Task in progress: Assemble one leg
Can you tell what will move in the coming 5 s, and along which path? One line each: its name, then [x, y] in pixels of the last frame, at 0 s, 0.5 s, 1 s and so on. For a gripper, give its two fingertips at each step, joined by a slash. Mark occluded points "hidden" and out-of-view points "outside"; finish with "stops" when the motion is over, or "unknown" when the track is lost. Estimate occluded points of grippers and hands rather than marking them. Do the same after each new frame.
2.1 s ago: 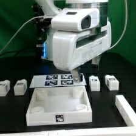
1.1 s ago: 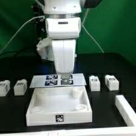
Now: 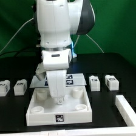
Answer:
white square tabletop: [60, 106] [58, 110] [57, 111] [65, 111] [84, 114] [91, 115] [92, 116] stops
gripper: [60, 102]/[61, 91] [60, 98]/[60, 94] [60, 97]/[60, 96] [65, 97]/[65, 96] [86, 102]/[85, 101] [87, 102]/[87, 101] [88, 107]/[85, 97] [88, 108]/[84, 97] [86, 105]/[85, 94] [88, 91]/[98, 83] [104, 83]/[123, 77]

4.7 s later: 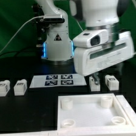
white table leg with tags: [112, 82] [112, 82] [112, 82] [112, 82] [112, 82] [112, 82] [113, 82] [114, 82] [116, 74] [116, 64] [118, 68]
gripper: [99, 84]/[114, 77] [104, 82]/[124, 77] [110, 80]/[129, 77] [108, 76]/[127, 73] [106, 80]/[124, 77] [105, 82]/[122, 79] [110, 82]/[118, 80] [110, 82]/[118, 80] [115, 73]/[124, 72] [109, 64]/[119, 62] [110, 62]/[120, 60]

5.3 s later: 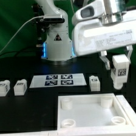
white square tabletop: [92, 116] [92, 116] [92, 116] [92, 116] [92, 116] [92, 116] [93, 115] [94, 113] stops
white table leg with tags: [120, 71] [131, 83] [120, 88] [119, 97] [120, 99] [122, 101] [119, 104] [119, 106] stops
gripper: [114, 70]/[125, 68] [124, 80]/[135, 77] [112, 85]/[124, 83] [111, 93]/[123, 90] [114, 96]/[126, 94] [113, 96]/[126, 94] [112, 100]/[124, 97] [112, 102]/[124, 100] [104, 104]/[130, 99] [104, 104]/[130, 99] [107, 88]/[135, 83]

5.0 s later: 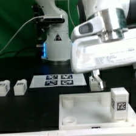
gripper: [107, 88]/[135, 83] [108, 86]/[135, 80] [94, 94]/[122, 87] [97, 90]/[126, 86] [97, 91]/[126, 87] [106, 102]/[135, 99] [106, 104]/[134, 100] [113, 103]/[126, 101] [115, 102]/[128, 104] [117, 103]/[125, 108] [118, 101]/[127, 111]

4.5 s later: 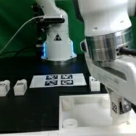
gripper: [117, 103]/[125, 108] [118, 101]/[127, 111] [111, 98]/outside [103, 103]/[134, 100] [110, 102]/[127, 101] [112, 101]/[124, 105] [113, 99]/[117, 106] [113, 99]/[131, 107] [108, 101]/outside [109, 106]/outside [113, 104]/[127, 106]

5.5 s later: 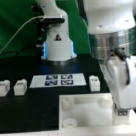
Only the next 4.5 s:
gripper: [117, 102]/[122, 109] [117, 100]/[123, 112] [102, 106]/[129, 111] [105, 107]/[135, 104] [110, 109]/[130, 107] [113, 106]/[127, 109] [115, 103]/[119, 111] [116, 103]/[118, 111] [118, 94]/[124, 109] [121, 89]/[129, 102]

